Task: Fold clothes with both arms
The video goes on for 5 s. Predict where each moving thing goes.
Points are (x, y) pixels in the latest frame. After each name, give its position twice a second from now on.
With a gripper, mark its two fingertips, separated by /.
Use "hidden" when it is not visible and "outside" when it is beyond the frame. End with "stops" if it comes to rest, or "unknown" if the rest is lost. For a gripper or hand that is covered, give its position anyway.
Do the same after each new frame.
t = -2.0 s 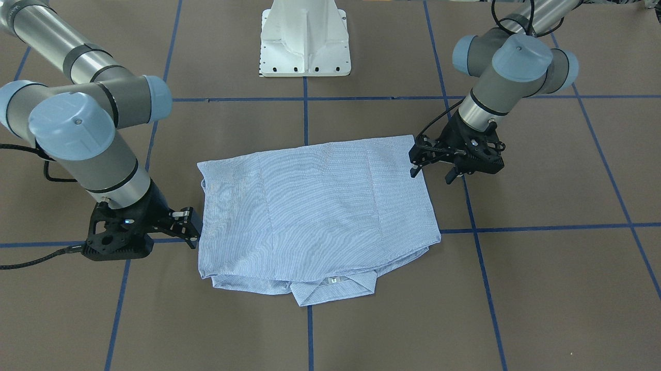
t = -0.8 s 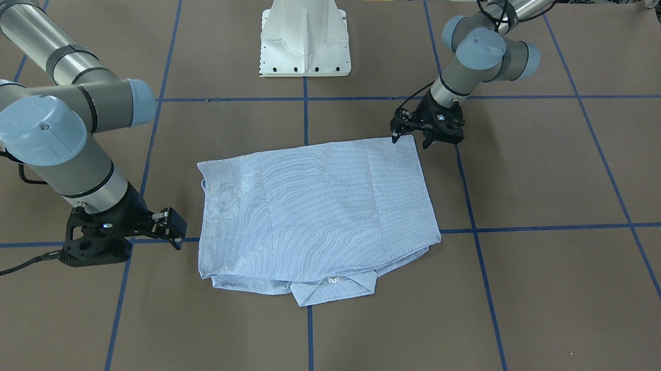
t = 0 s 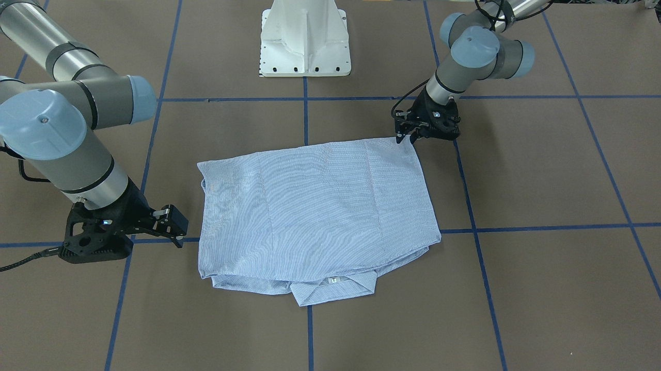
light blue striped shirt: (315, 217) (320, 214) (326, 211) (343, 221) (351, 233) (357, 245) (363, 258) stops
robot's left gripper: (408, 144)/(397, 142) (407, 140)/(403, 140) (422, 137)/(422, 137) (460, 180)/(459, 180) (480, 264)/(480, 264) (475, 316)/(475, 316) (505, 313)/(484, 313) (519, 281)/(478, 278) stops
robot's right gripper: (180, 244)/(134, 249) (181, 244)/(134, 249) (182, 244)/(135, 249) (183, 243)/(137, 248) (184, 243)/(138, 248) (188, 241)/(142, 246) (228, 229)/(185, 230) (270, 208)/(235, 200) (280, 196)/(251, 186) (279, 193)/(256, 185) (278, 192)/(258, 185)

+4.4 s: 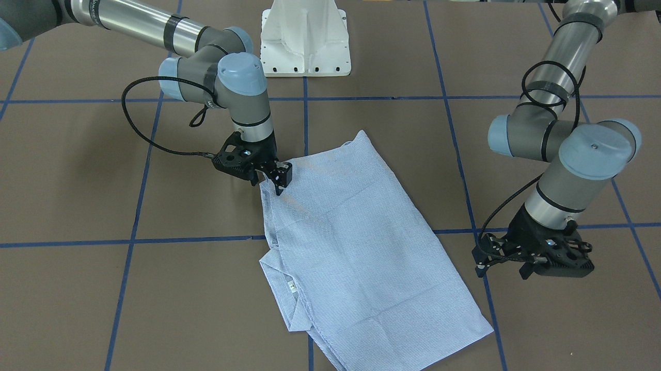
light blue striped shirt: (365, 261) (361, 259) (358, 257) (355, 256) (340, 236) (325, 214) (323, 212) (323, 212) (323, 212) (323, 212) (311, 184)
robot's left gripper: (520, 277)/(479, 275) (520, 276)/(479, 274) (520, 276)/(479, 274) (497, 252)/(458, 248) (422, 181)/(389, 174) (386, 119)/(357, 113) (372, 99)/(346, 95) (362, 99)/(346, 97) (355, 102)/(342, 100) (352, 103)/(347, 103) (345, 88)/(345, 88)
robot's right gripper: (279, 193)/(256, 185) (278, 192)/(257, 184) (269, 189)/(267, 188) (267, 175)/(267, 175) (258, 130)/(257, 130) (258, 114)/(257, 114) (256, 114)/(255, 114) (257, 114)/(256, 114) (257, 114)/(256, 113) (256, 113)/(256, 113) (249, 104)/(248, 103)

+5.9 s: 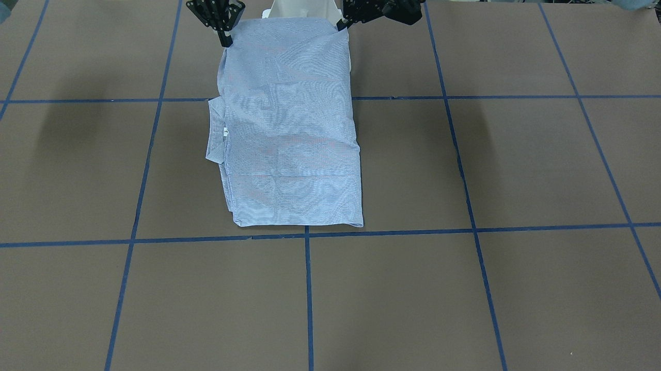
light blue striped shirt: (287, 128) (290, 150) (292, 168) (293, 177) (294, 186) (294, 190) (294, 192) (295, 193) (295, 194) (293, 202) (291, 209)
robot's left gripper: (339, 32)/(338, 32) (340, 97)/(339, 97) (346, 147)/(345, 146) (352, 196)/(351, 196) (345, 217)/(344, 217) (348, 227)/(348, 227) (356, 231)/(348, 231) (419, 224)/(382, 214) (451, 224)/(413, 211) (455, 223)/(417, 210) (458, 221)/(420, 208)
robot's right gripper: (229, 47)/(228, 47) (236, 97)/(235, 97) (239, 145)/(238, 144) (239, 180)/(238, 180) (241, 198)/(240, 198) (231, 204)/(230, 203) (227, 211)/(217, 210) (259, 197)/(219, 193) (296, 174)/(259, 170) (297, 208)/(261, 207) (291, 247)/(251, 247)

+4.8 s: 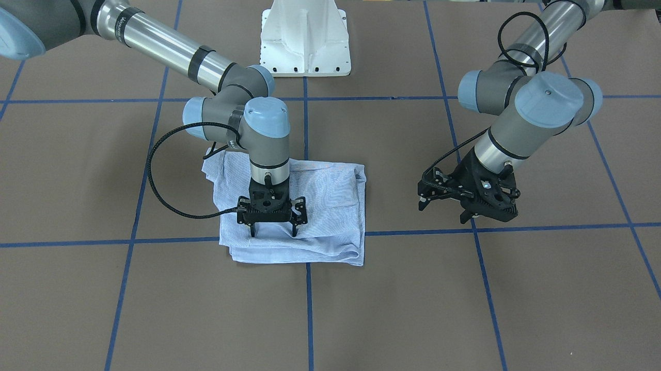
robot's left gripper: (459, 221)/(421, 209) (456, 220)/(418, 207) (493, 208)/(452, 195) (622, 190)/(572, 174) outside/(657, 148) outside outside outside outside stops
robot's right gripper: (292, 235)/(255, 235) (283, 259)/(242, 260) (230, 248)/(183, 251) (94, 198)/(39, 208) outside outside outside stops

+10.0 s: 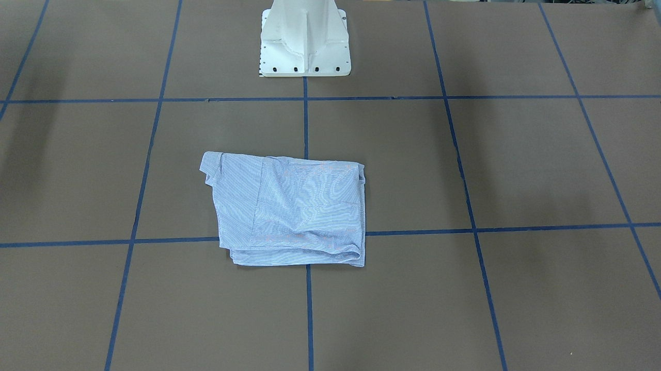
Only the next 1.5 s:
metal reacher claw tool: hidden hidden (175, 346) (200, 305)

